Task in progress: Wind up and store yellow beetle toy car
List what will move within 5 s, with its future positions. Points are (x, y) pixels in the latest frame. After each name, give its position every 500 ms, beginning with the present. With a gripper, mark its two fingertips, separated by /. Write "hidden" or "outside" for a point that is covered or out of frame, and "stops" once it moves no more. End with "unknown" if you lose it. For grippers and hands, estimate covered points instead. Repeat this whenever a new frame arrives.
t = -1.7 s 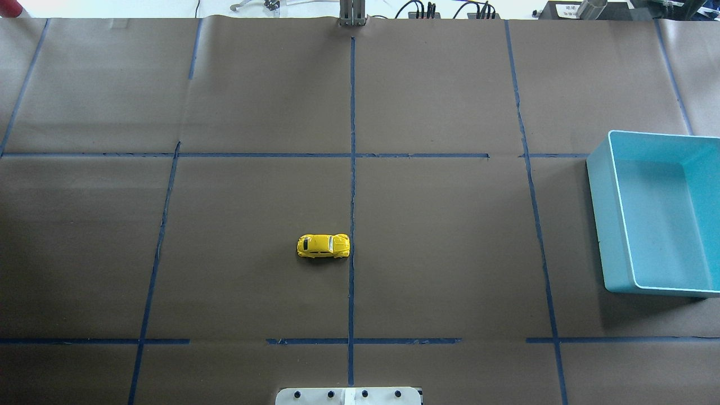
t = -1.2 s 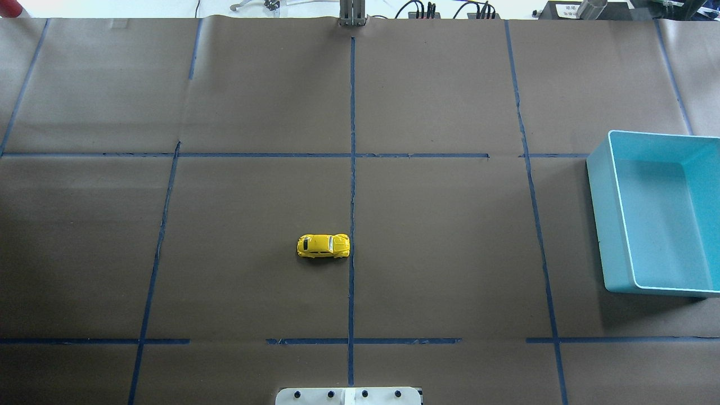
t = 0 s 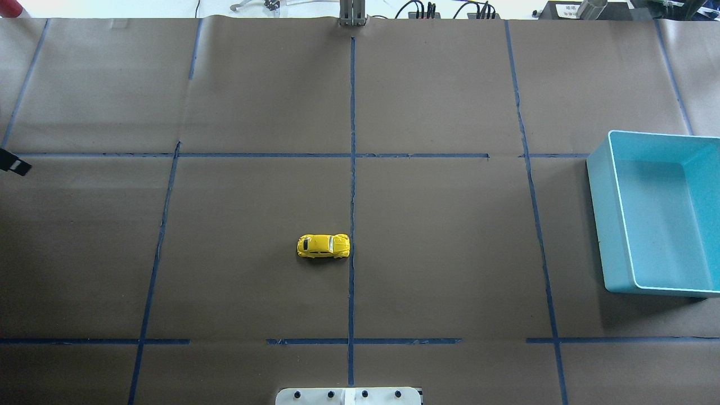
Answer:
robot's left gripper: outside (109, 158)/(130, 188) (241, 190)/(254, 230) (321, 201)/(337, 245) (343, 183)/(346, 230) (336, 186)/(330, 232) (340, 204)/(336, 247) (336, 219)/(333, 261) (334, 226)/(331, 267) (333, 228)/(329, 269) (334, 235)/(332, 264)

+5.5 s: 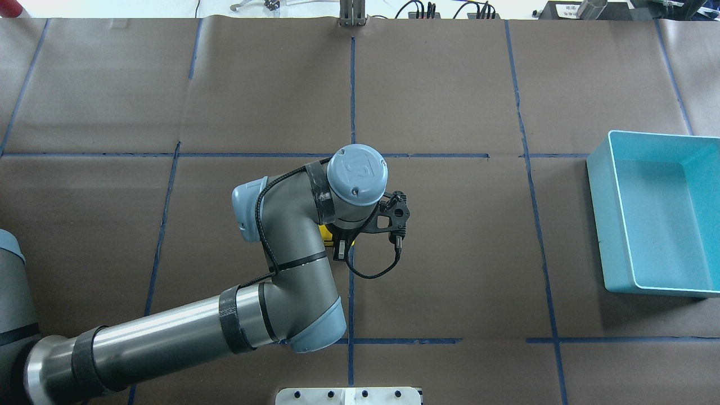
yellow beetle toy car: (328, 235) (347, 223) (357, 217) (358, 215) (357, 215) (357, 214) (354, 213) (346, 211) (340, 209) (332, 210) (324, 211)
robot's left gripper: (337, 232)/(335, 254) (355, 214)/(353, 237) (367, 208)/(366, 230) (368, 205)/(367, 227) (367, 206)/(366, 227) (367, 205)/(366, 226) (366, 204)/(365, 225) (358, 203)/(357, 225) (350, 200)/(350, 221) (343, 203)/(342, 223) (336, 204)/(335, 224)

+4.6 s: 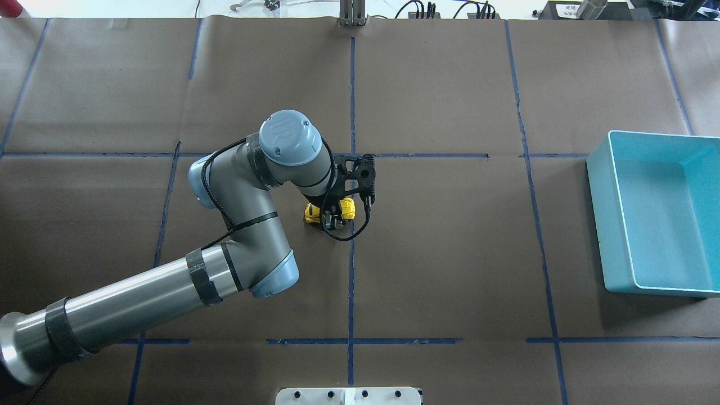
yellow beetle toy car: (330, 210) (322, 211) (318, 210) (304, 211) (294, 214) (289, 217) (284, 219) (276, 223) (299, 226) (366, 224) (514, 216)
robot's left gripper: (341, 203)/(340, 224) (334, 204)/(333, 225) (325, 203)/(324, 223) (316, 203)/(315, 224) (305, 206)/(304, 227) (300, 209)/(299, 230) (296, 211)/(295, 231) (287, 215)/(286, 236) (283, 220)/(281, 241) (282, 215)/(279, 247) (282, 212)/(277, 250)

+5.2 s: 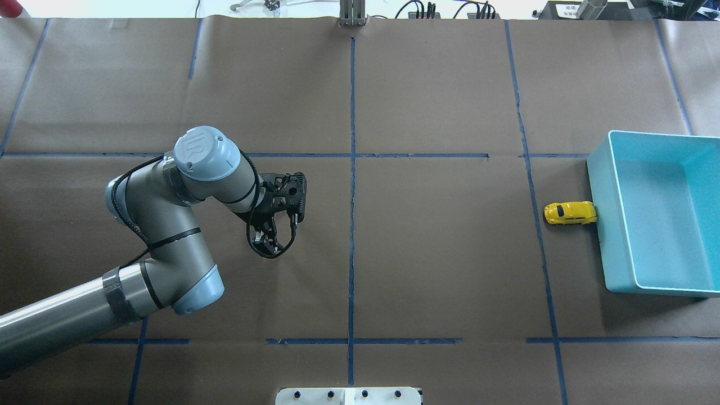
robot's left gripper: (282, 212)/(277, 250) (281, 211)/(277, 249) (274, 200)/(271, 238) (231, 166)/(233, 204) (147, 135)/(157, 170) (63, 128)/(80, 159) outside outside outside outside outside
robot's right gripper: outside outside outside outside outside outside (711, 149)/outside (660, 149)/(690, 122) (622, 173)/(648, 141) (594, 204)/(613, 169) (571, 229)/(579, 190)

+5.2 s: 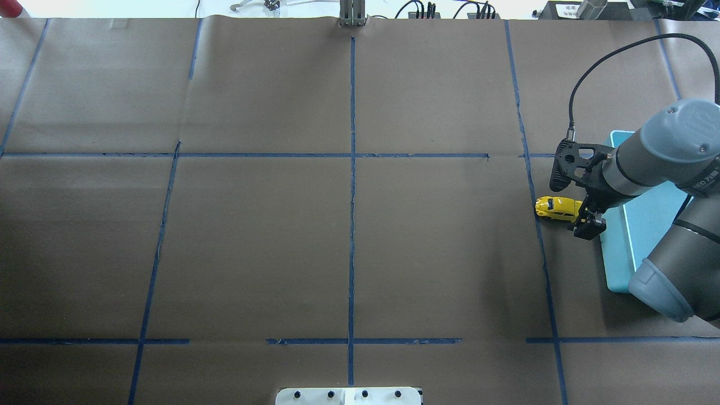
yellow beetle toy car: (561, 209) (561, 209) (561, 209) (561, 209) (561, 209) (561, 209) (560, 207) (591, 199) (641, 210) (671, 222) (665, 224)
robot's right gripper: (568, 231)/(574, 190) (552, 225)/(555, 186) (555, 224)/(555, 186) (557, 226)/(557, 189) (555, 226)/(555, 192) (554, 222)/(553, 200) (550, 218)/(550, 199) (577, 211)/(577, 190) (649, 221)/(645, 198) (681, 242)/(675, 221) (664, 238)/(659, 219)

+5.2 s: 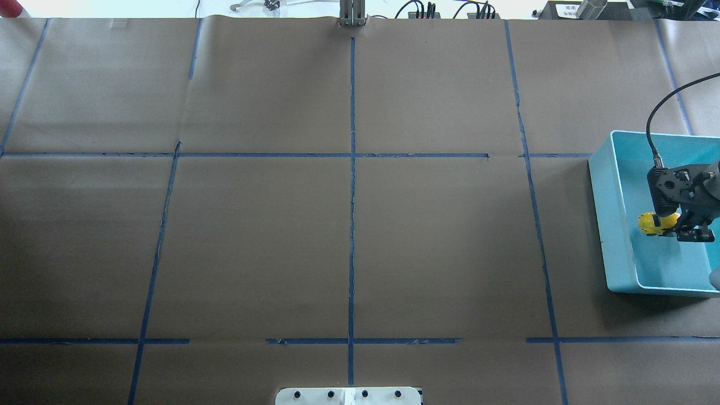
robot's right gripper: (659, 237)/(654, 218) (656, 238)/(651, 219) (654, 237)/(649, 219) (654, 238)/(650, 218) (658, 243)/(648, 204) (695, 238)/(688, 195) outside outside outside outside outside

